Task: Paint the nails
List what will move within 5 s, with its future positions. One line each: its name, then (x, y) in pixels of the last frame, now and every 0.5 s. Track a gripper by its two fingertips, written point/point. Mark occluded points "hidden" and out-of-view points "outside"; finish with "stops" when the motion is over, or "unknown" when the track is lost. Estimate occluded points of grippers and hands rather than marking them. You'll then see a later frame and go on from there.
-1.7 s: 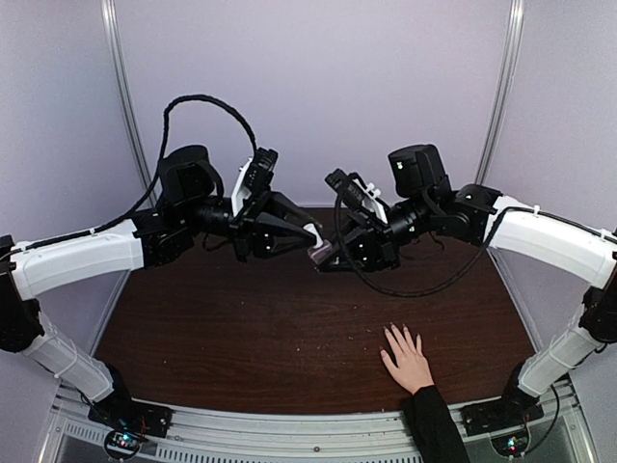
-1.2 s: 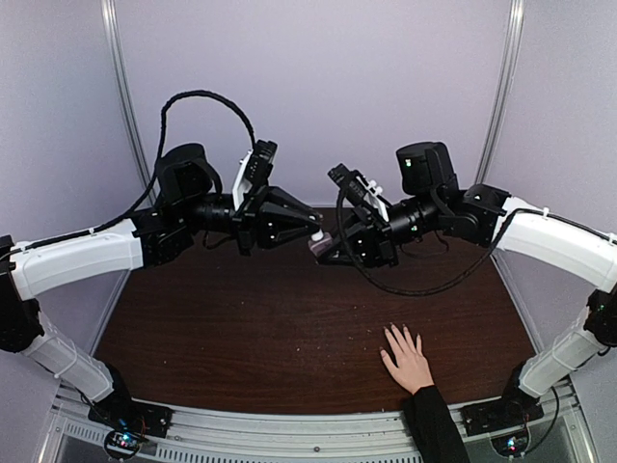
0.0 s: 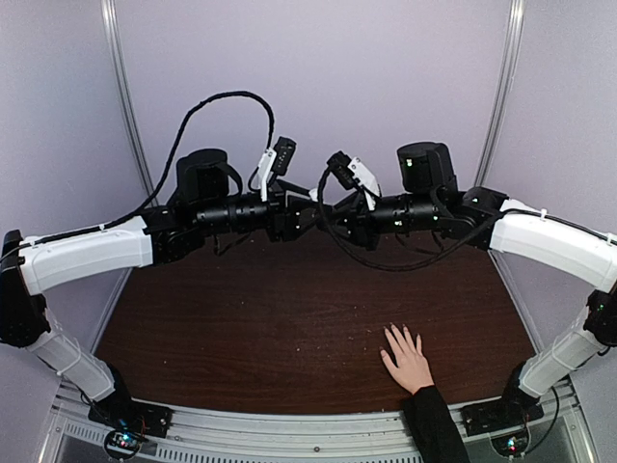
mauve nail polish bottle: (324, 215) (323, 233) (325, 251) (323, 260) (324, 250) (326, 229) (331, 223) (333, 228) (328, 248) (321, 257) (318, 259)
white brush cap: (316, 199) (314, 216) (315, 232) (312, 243) (314, 233) (320, 211) (324, 205) (325, 210) (319, 229) (313, 238) (309, 239)
robot's left gripper: (318, 198)/(330, 211) (308, 196)/(308, 224) (308, 220)/(297, 251) (313, 234)/(305, 255) (312, 240)/(309, 248) (319, 209)/(319, 215) (322, 198)/(333, 210) (304, 189)/(312, 206) (308, 215)/(299, 239) (312, 215)/(298, 238) (317, 229)/(307, 243)
robot's right gripper: (318, 225)/(322, 219) (315, 247)/(316, 240) (322, 264)/(319, 257) (321, 277)/(316, 271) (320, 279)/(315, 272) (320, 246)/(320, 239) (326, 225)/(331, 218) (327, 237)/(331, 230) (327, 263)/(324, 255) (319, 274)/(314, 268) (316, 274)/(311, 269)

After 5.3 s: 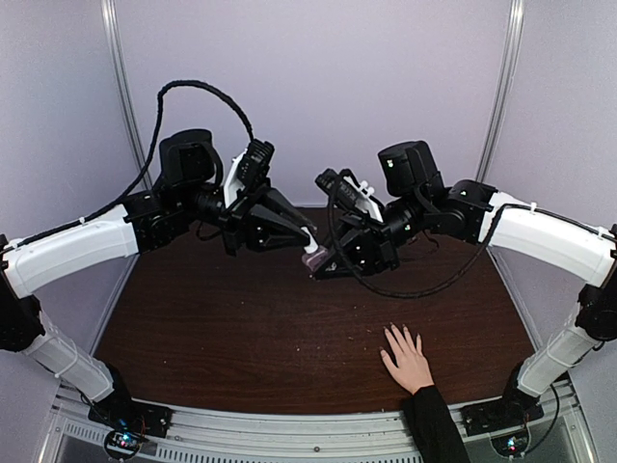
mauve nail polish bottle: (317, 259) (323, 239) (335, 226) (339, 227) (338, 239) (335, 254) (333, 261) stops
white brush cap: (308, 239) (314, 221) (327, 209) (331, 211) (329, 223) (324, 238) (321, 245) stops
robot's left gripper: (315, 232)/(311, 238) (320, 212)/(318, 218) (330, 201)/(332, 205) (327, 199)/(337, 206) (305, 194)/(309, 215) (309, 220)/(303, 246) (322, 236)/(317, 256) (323, 240)/(319, 258) (325, 245)/(322, 258) (324, 243)/(323, 250) (324, 241)/(324, 248)
robot's right gripper: (316, 273)/(310, 268) (318, 250)/(317, 243) (331, 232)/(336, 225) (337, 225)/(342, 218) (335, 244)/(338, 236) (332, 269)/(330, 261) (329, 276)/(327, 268) stops

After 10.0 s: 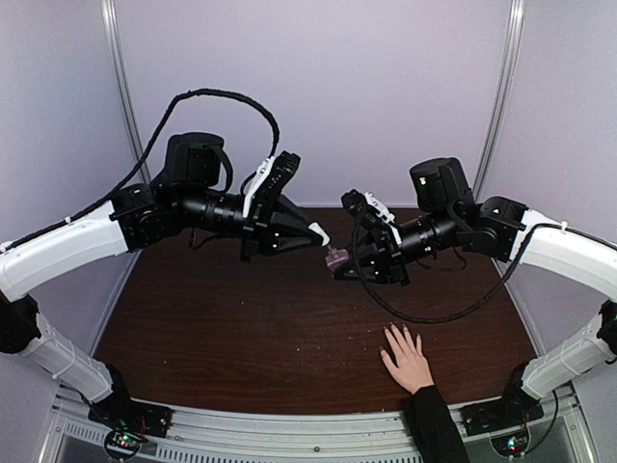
mauve nail polish bottle: (337, 259) (337, 259) (339, 262) (371, 240) (406, 233) (419, 234) (421, 237) stops
white brush cap: (319, 234) (317, 234) (310, 232) (315, 237) (339, 274) (363, 312) (373, 328) (376, 334) (377, 337) stops
robot's left gripper: (322, 232)/(321, 239) (319, 232)/(319, 238) (311, 227)/(311, 234) (311, 229)/(312, 235) (336, 271)/(338, 275) (364, 312)/(366, 316) (377, 327)/(379, 331) (376, 333)/(377, 337) (377, 335)/(379, 339) (378, 339)/(380, 343) (378, 340)/(380, 344)
robot's right gripper: (335, 275)/(333, 266) (335, 275)/(333, 266) (337, 278)/(335, 269) (363, 252)/(364, 246) (406, 245)/(409, 242) (412, 248)/(416, 245) stops

